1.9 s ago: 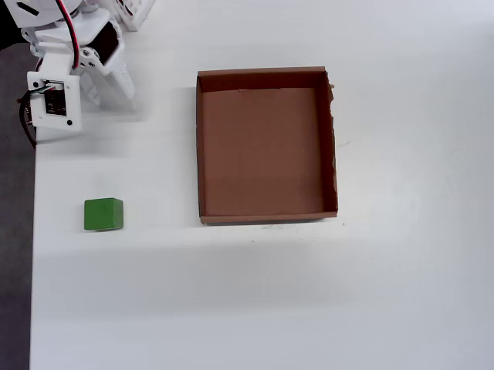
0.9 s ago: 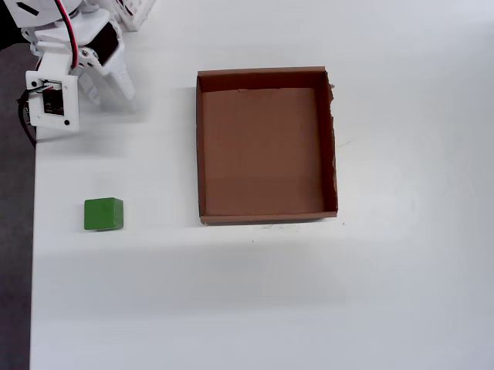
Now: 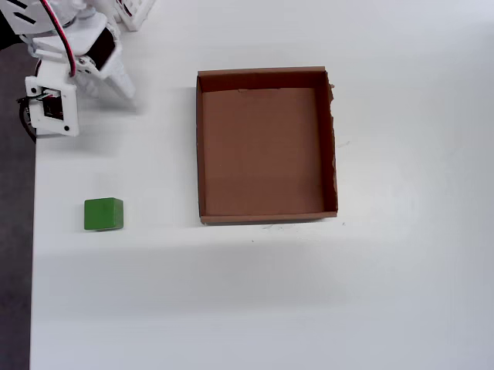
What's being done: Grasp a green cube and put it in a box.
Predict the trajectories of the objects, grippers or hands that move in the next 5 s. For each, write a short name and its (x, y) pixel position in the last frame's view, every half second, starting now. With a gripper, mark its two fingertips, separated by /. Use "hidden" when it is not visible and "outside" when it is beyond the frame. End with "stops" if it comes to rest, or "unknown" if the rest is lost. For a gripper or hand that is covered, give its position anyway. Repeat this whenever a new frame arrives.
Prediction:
green cube: (103, 214) (103, 214) (103, 214) (103, 214) (103, 214) (103, 214) (103, 214) (104, 219) (107, 229) (139, 224) (204, 186)
white robot gripper: (134, 103)/(96, 96) (131, 140)/(75, 125) (124, 190)/(61, 181) (125, 215)/(63, 208) (132, 224)/(74, 216) (130, 222)/(78, 215) (127, 221)/(81, 214) (125, 222)/(85, 216) (131, 228)/(88, 224) (163, 220)/(118, 219) (223, 179)/(184, 186)

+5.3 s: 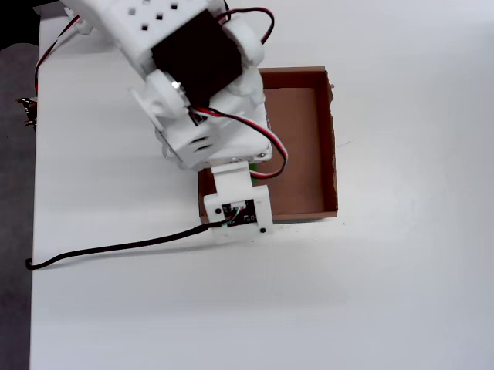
green cube: (242, 163) hidden hidden hidden (246, 150) stops
white robot gripper: (259, 154)/(225, 166) (264, 149)/(230, 159) (269, 144)/(235, 152) (262, 151)/(218, 161) (197, 202)/(136, 198) (125, 177)/(72, 170) (117, 141)/(72, 136) (124, 108)/(85, 106) (127, 104)/(92, 102) stops

